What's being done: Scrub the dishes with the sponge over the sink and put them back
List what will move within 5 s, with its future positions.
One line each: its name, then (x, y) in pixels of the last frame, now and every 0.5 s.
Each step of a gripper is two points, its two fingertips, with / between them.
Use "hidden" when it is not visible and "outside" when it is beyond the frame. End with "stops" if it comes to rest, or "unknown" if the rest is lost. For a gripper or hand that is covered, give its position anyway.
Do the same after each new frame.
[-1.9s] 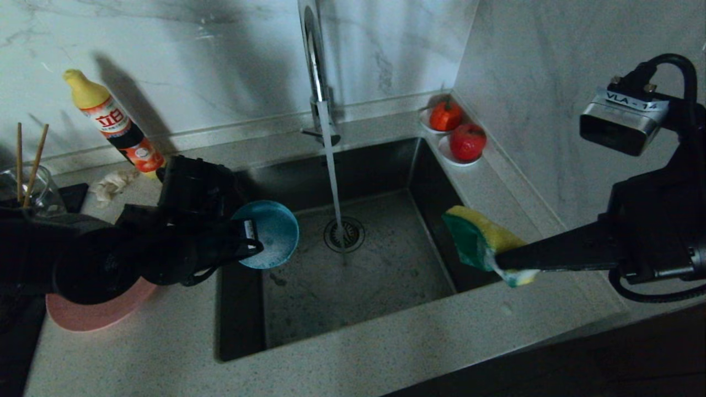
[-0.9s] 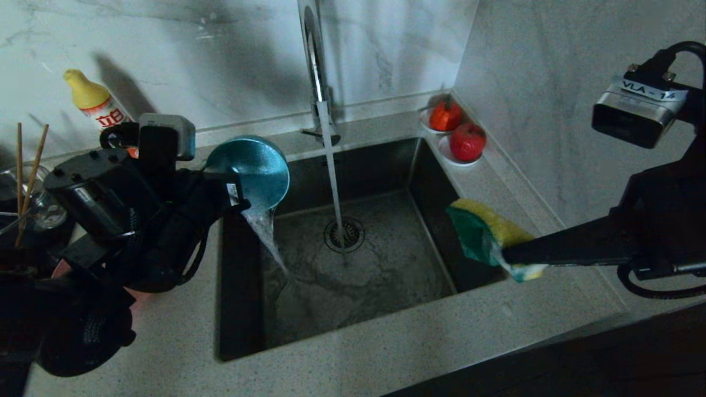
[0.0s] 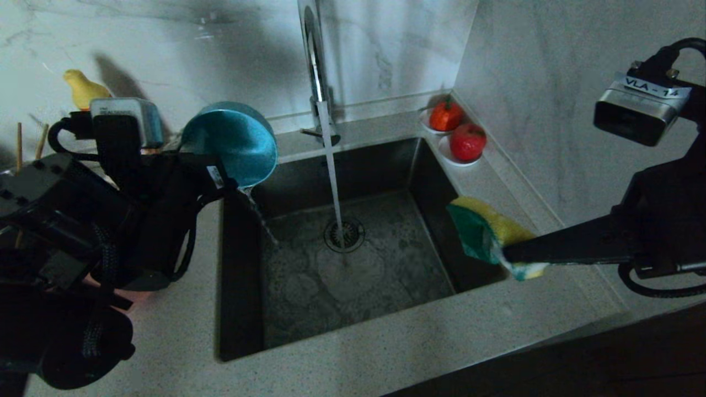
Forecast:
blue bowl: (228, 147) (193, 103) (185, 97) (216, 152) (220, 185) (194, 190) (120, 193) (47, 204) (21, 235) (0, 262) (1, 278)
yellow and green sponge: (495, 237) (495, 240) (495, 240) (503, 249) (514, 258) (527, 266) (531, 281) (533, 292) (538, 292) stops
robot's left gripper: (197, 134)/(200, 134) (159, 94)/(162, 94) (147, 85)/(150, 85) (188, 133)/(190, 133) (211, 202)/(213, 202) (184, 207)/(186, 206) (102, 219)/(105, 217) outside outside outside outside
robot's right gripper: (511, 256)/(512, 257) (511, 260)/(512, 260) (511, 259)/(512, 260) (515, 274)/(516, 274) (530, 282)/(530, 282) (545, 293)/(546, 293) (547, 312)/(547, 312) (553, 315)/(554, 315) (562, 313)/(563, 313) (558, 314)/(559, 314) (553, 316)/(554, 316)

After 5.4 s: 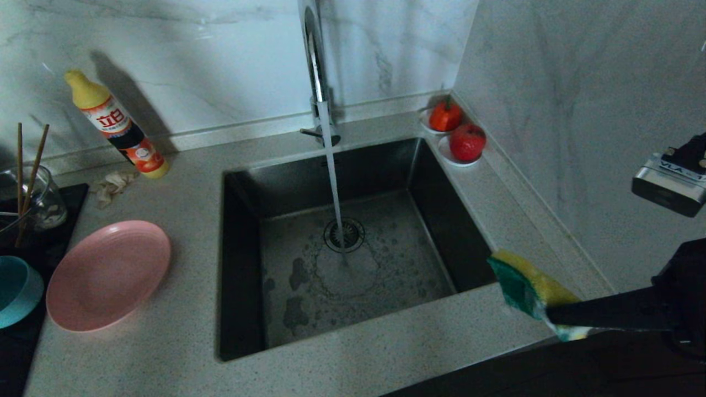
yellow and green sponge: (536, 293) (535, 295) (532, 295) (531, 296) (532, 298) (534, 300) (533, 301) (531, 304) (529, 307) (526, 309) (523, 309)
robot's left gripper: outside outside outside outside outside/(4, 244) outside/(49, 287) (11, 347)/(65, 292) (35, 334)/(79, 284) (43, 318)/(84, 272) (61, 311)/(101, 268) (66, 304)/(106, 263)
robot's right gripper: (554, 317)/(555, 317) (553, 320)/(553, 320) (548, 318)/(548, 318) (547, 319)/(548, 319) (548, 320)/(549, 320) (550, 323)/(551, 323) (550, 324)/(550, 324) (550, 328)/(550, 328) (540, 328)/(540, 328) stops

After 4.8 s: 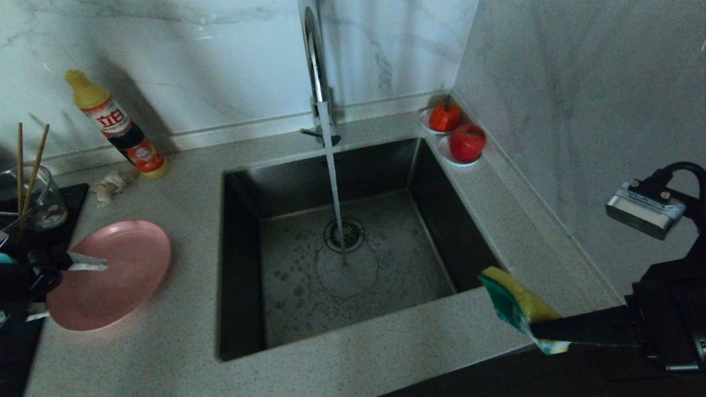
pink plate: (109, 275) (111, 275) (118, 271) (126, 259) (138, 234) (162, 192) (206, 180) (259, 195) (294, 196) (311, 198) (329, 200)
robot's left gripper: (65, 304)/(105, 263) (68, 305)/(107, 264) (80, 298)/(100, 277) (87, 289)/(89, 287) (93, 265)/(94, 264) (107, 217)/(108, 216) (157, 204)/(158, 203) (208, 218)/(208, 217) (246, 215)/(247, 214) (265, 214)/(266, 214) (287, 217)/(288, 216)

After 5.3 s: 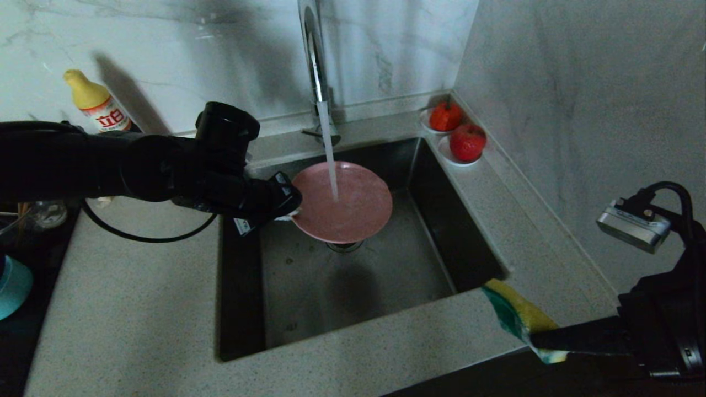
pink plate: (341, 202) (317, 201) (275, 184) (244, 130) (229, 101) (225, 114) (222, 134) (232, 186) (243, 233) (261, 256) (283, 274)
yellow and green sponge: (525, 320) (526, 320) (528, 322) (525, 329) (521, 330) (522, 336) (524, 343) (529, 372) (507, 383) (453, 377) (370, 376)
robot's left gripper: (295, 214)/(296, 213) (273, 216)/(274, 215) (218, 190)/(220, 190) (185, 140)/(187, 140) (165, 111)/(166, 110) (143, 95)/(145, 95) (143, 119)/(145, 119) (153, 184)/(154, 184) (160, 226)/(162, 226) (182, 227)/(183, 228) (210, 234)/(211, 234)
robot's right gripper: (537, 342)/(537, 342) (538, 343)/(538, 343) (540, 344)/(541, 344) (537, 351)/(538, 351) (533, 352)/(533, 352) (536, 363)/(537, 363) (534, 356)/(535, 356) outside outside outside outside

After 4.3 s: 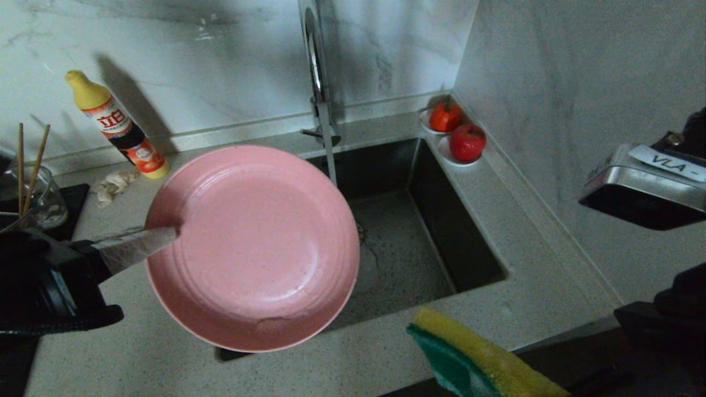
pink plate: (252, 248) (273, 266) (291, 282) (306, 271) (310, 272) (307, 261) (304, 271) (299, 266) (295, 272) (297, 291) (299, 306)
yellow and green sponge: (491, 378) (409, 376) (328, 372) (280, 356) (269, 336) (279, 334) (273, 331) (284, 316) (300, 289) (309, 267) (302, 259)
robot's left gripper: (170, 230)/(171, 231) (202, 219)/(203, 220) (210, 250)/(211, 251) (227, 241)/(228, 241) (235, 245)/(237, 246) (233, 239)/(234, 239) (228, 248)/(230, 248) (220, 244)/(221, 244) (217, 246)/(218, 247) (219, 261)/(220, 262) (223, 274)/(224, 274)
robot's right gripper: outside outside outside outside (259, 364)/(261, 363) (271, 357)/(273, 357) (263, 355)/(265, 355) (276, 338)/(278, 338) (314, 281)/(315, 281) (329, 247)/(331, 248) (315, 249)/(316, 249)

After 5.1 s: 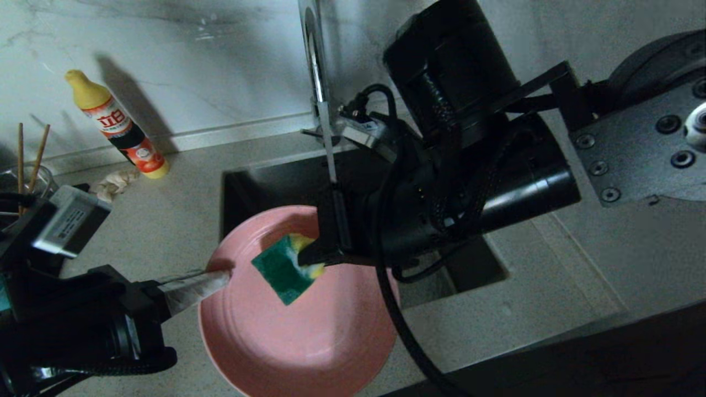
pink plate: (299, 307) (302, 302) (299, 290) (298, 284) (299, 292) (299, 303) (300, 308) (300, 304) (299, 304) (309, 287) (323, 262)
yellow and green sponge: (289, 267) (269, 311) (293, 321) (334, 300) (337, 276) (329, 254) (346, 230) (398, 204) (428, 194) (444, 211) (467, 223)
robot's left gripper: (223, 274)/(224, 274) (225, 270)/(226, 270) (221, 258)/(222, 258) (220, 255)/(221, 256) (220, 278)/(221, 279) (222, 286)/(224, 287) (228, 284)/(229, 285) (229, 286)/(230, 286) (229, 286)/(230, 287) (245, 285)/(246, 285) (276, 254)/(277, 254)
robot's right gripper: (298, 262)/(299, 263) (274, 320)/(276, 319) (304, 328)/(306, 328) (349, 300)/(351, 300) (349, 243)/(351, 243) (324, 255)/(326, 255) (350, 225)/(352, 225) (487, 175)/(488, 176) (438, 221)/(440, 222) (466, 219)/(467, 219) (502, 262)/(503, 262)

